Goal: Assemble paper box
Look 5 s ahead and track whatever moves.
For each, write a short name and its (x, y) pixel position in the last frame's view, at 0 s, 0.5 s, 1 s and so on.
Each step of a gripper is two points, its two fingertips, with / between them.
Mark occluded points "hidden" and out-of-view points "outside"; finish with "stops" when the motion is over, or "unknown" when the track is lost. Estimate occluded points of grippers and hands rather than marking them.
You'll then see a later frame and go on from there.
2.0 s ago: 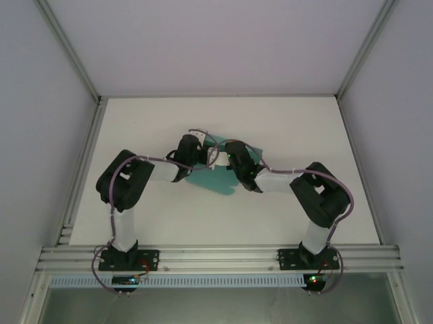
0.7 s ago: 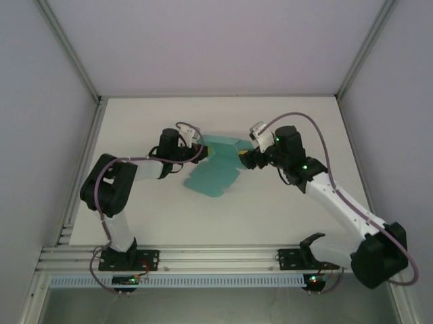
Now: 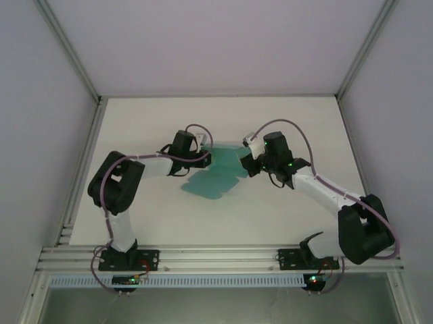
robot's left gripper: (210, 156)/(210, 156) (208, 157)/(212, 158) (210, 152)/(215, 153) (213, 150)/(217, 151) (214, 147)/(214, 147) (206, 150)/(212, 149) (202, 146)/(214, 147) (201, 154)/(210, 154) (207, 149)/(207, 149) (201, 143)/(202, 143) (202, 147)/(203, 148)
robot's right gripper: (241, 158)/(241, 157) (240, 159)/(240, 158) (241, 159)/(241, 159) (240, 157)/(241, 157) (241, 155)/(242, 155) (240, 157)/(241, 157) (240, 159)/(240, 158) (240, 158)/(240, 158) (245, 163)/(256, 157) (247, 149)/(266, 142) (247, 142)/(260, 139)

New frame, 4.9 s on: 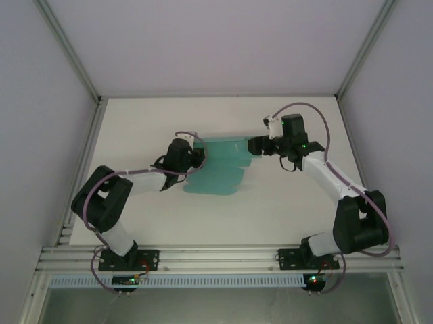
robot's right gripper: (249, 142)/(262, 139) (252, 135)/(273, 130) (237, 141)/(257, 135) (225, 139)/(247, 133) (236, 143)/(260, 139) (258, 164)/(282, 162) (246, 153)/(268, 151) (237, 153)/(260, 149) (245, 150)/(269, 146) (252, 154)/(261, 151) (253, 154)/(255, 153)

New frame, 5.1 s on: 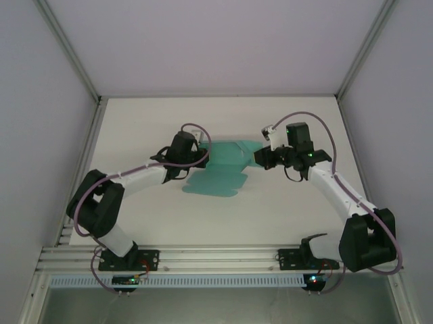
teal paper box: (221, 166) (225, 161) (225, 159) (223, 162) (221, 162) (221, 160) (222, 158) (230, 156) (231, 157) (231, 164) (229, 163)
robot's left gripper: (207, 151)/(207, 151) (208, 151)/(208, 151) (208, 148)/(209, 148) (206, 147)/(207, 147) (208, 145)/(209, 145) (208, 145)/(208, 145) (205, 145)/(206, 145) (210, 146)/(211, 146) (213, 146)/(214, 146) (214, 148)/(215, 148) (212, 145)/(213, 145)
robot's right gripper: (254, 153)/(255, 153) (258, 147)/(259, 147) (257, 142)/(258, 142) (260, 144)/(283, 140) (267, 150)/(282, 149) (242, 156)/(250, 152) (230, 153)/(242, 147) (246, 143)/(248, 143) (248, 143)/(252, 142) (233, 142)/(253, 136) (268, 138)/(291, 135)

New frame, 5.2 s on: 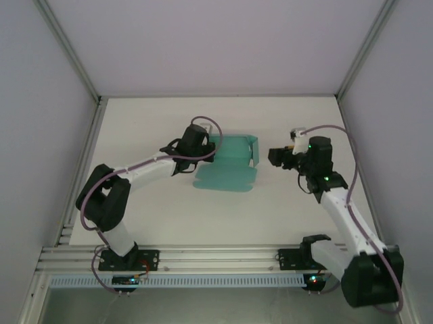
teal paper box: (229, 162) (228, 162) (228, 159) (236, 157) (239, 157) (238, 158) (235, 160) (235, 160) (234, 160) (230, 161) (214, 190)
robot's left gripper: (212, 145)/(213, 145) (214, 145)/(215, 145) (211, 145)/(212, 145) (215, 145)/(216, 145) (216, 147)/(217, 147) (215, 146)/(216, 146) (213, 147)/(214, 148) (216, 145)/(216, 145) (217, 146)/(218, 146) (212, 143)/(213, 144) (211, 165)/(212, 166)
robot's right gripper: (271, 148)/(285, 146) (249, 151)/(259, 147) (240, 144)/(249, 141) (253, 137)/(255, 137) (252, 142)/(256, 143) (250, 139)/(257, 139) (247, 145)/(255, 144) (253, 141)/(255, 141) (252, 141)/(257, 142) (238, 137)/(261, 133) (275, 142)/(299, 145)

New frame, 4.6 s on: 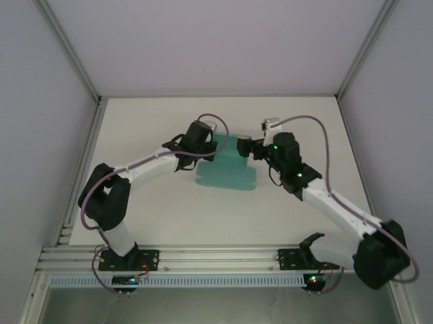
teal paper box: (228, 162) (211, 197) (215, 190) (217, 186) (218, 186) (218, 186) (219, 170) (221, 156) (221, 161) stops
robot's left gripper: (210, 142)/(211, 143) (212, 171)/(213, 172) (215, 170)/(216, 171) (216, 159)/(219, 173) (213, 129)/(228, 151) (142, 149)/(165, 146) (135, 169)/(157, 161) (137, 165)/(158, 156) (156, 156)/(177, 151) (181, 139)/(199, 150) (194, 137)/(202, 148)
robot's right gripper: (242, 135)/(265, 132) (279, 146)/(303, 150) (284, 155)/(306, 162) (284, 157)/(307, 165) (268, 158)/(290, 159) (215, 172)/(223, 156) (223, 165)/(225, 163) (242, 175)/(244, 175) (239, 170)/(250, 172) (239, 145)/(258, 134) (239, 146)/(244, 139)

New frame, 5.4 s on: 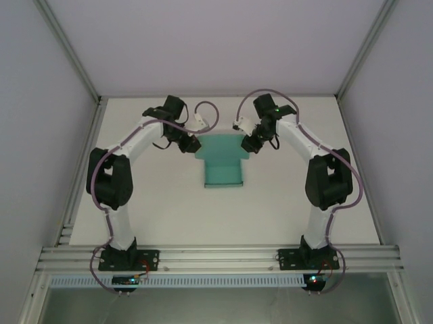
teal paper box: (223, 159) (225, 150) (228, 141) (226, 146) (223, 154) (214, 156) (210, 155) (216, 156) stops
robot's left gripper: (199, 145)/(200, 146) (203, 127)/(203, 127) (212, 129)/(212, 129) (212, 136)/(212, 136) (204, 150)/(217, 151) (178, 140)/(199, 137) (192, 150)/(206, 144) (199, 153)/(208, 149) (201, 154)/(209, 151) (202, 155)/(207, 152) (200, 154)/(203, 151)
robot's right gripper: (243, 146)/(244, 145) (241, 134)/(241, 133) (244, 128)/(244, 128) (242, 137)/(243, 137) (238, 144)/(238, 144) (233, 146)/(234, 146) (229, 152)/(230, 152) (228, 171)/(239, 166) (236, 164)/(256, 162) (226, 151)/(244, 155) (223, 150)/(235, 157)

